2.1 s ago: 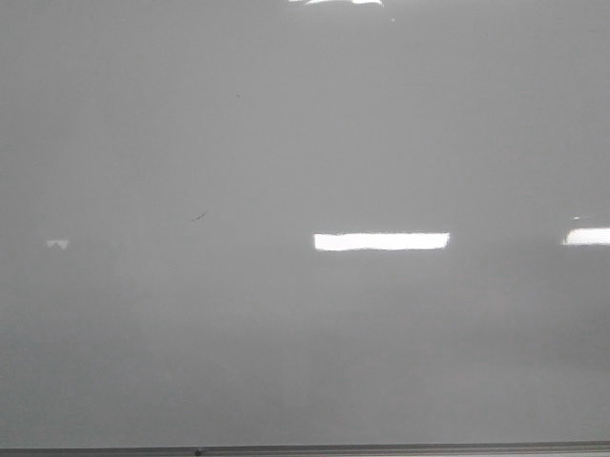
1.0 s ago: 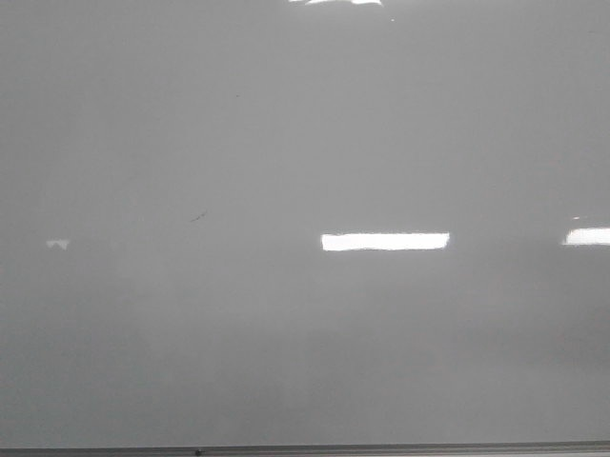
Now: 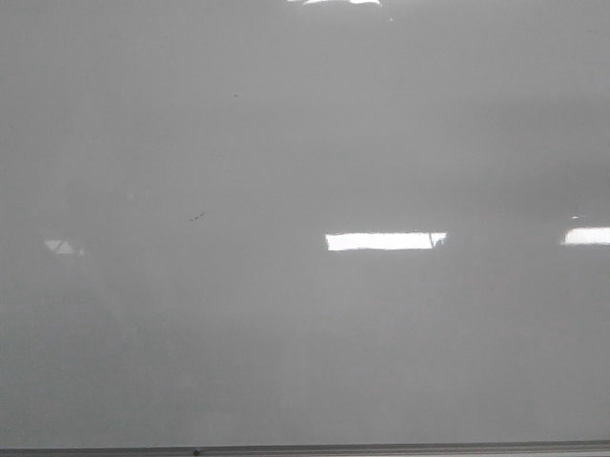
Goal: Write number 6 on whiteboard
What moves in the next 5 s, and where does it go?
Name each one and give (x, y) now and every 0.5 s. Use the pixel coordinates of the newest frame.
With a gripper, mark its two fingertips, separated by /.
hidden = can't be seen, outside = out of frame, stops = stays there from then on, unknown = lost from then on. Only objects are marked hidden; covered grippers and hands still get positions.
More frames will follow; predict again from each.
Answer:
black whiteboard marker with taped end: hidden hidden hidden hidden hidden hidden (114, 183) (297, 213) (327, 211) (361, 197) (442, 156)
left gripper: outside outside outside outside outside outside outside (257, 258)/(252, 216) (299, 257)/(291, 212) (287, 234)/(281, 192) (235, 169)/(240, 129)
right gripper: outside outside outside outside outside outside outside (443, 199)/(459, 103) (351, 231)/(365, 147) (390, 196)/(383, 158) (474, 153)/(468, 119)

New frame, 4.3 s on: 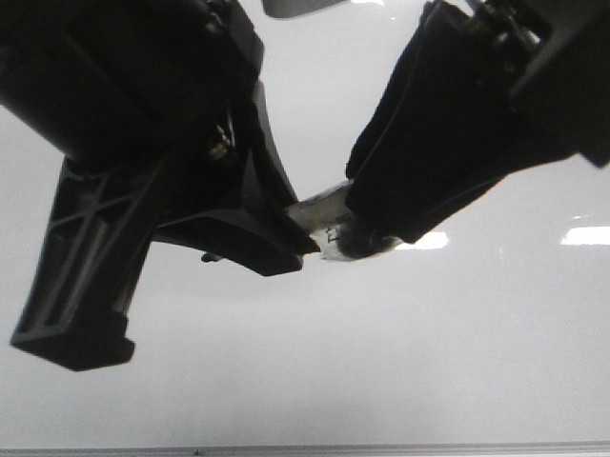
black whiteboard marker with taped end: (333, 211) (413, 170) (494, 129) (442, 102) (336, 60) (258, 179) (242, 192) (240, 168) (239, 144) (232, 134) (216, 133)
left gripper: (305, 257)/(295, 213) (253, 192)/(254, 151) (201, 126)/(213, 89) outside outside outside outside outside (195, 192)/(185, 95) (230, 185)/(216, 115) (206, 165)/(190, 126)
right gripper: (360, 211)/(353, 171) (445, 168)/(439, 133) (529, 125)/(524, 94) (481, 104)/(475, 78) (361, 67)/(355, 47) (282, 182)/(274, 164) (276, 192)/(265, 167) (287, 164)/(273, 130) (298, 137)/(281, 94) (283, 128)/(264, 82) (334, 112)/(316, 69)

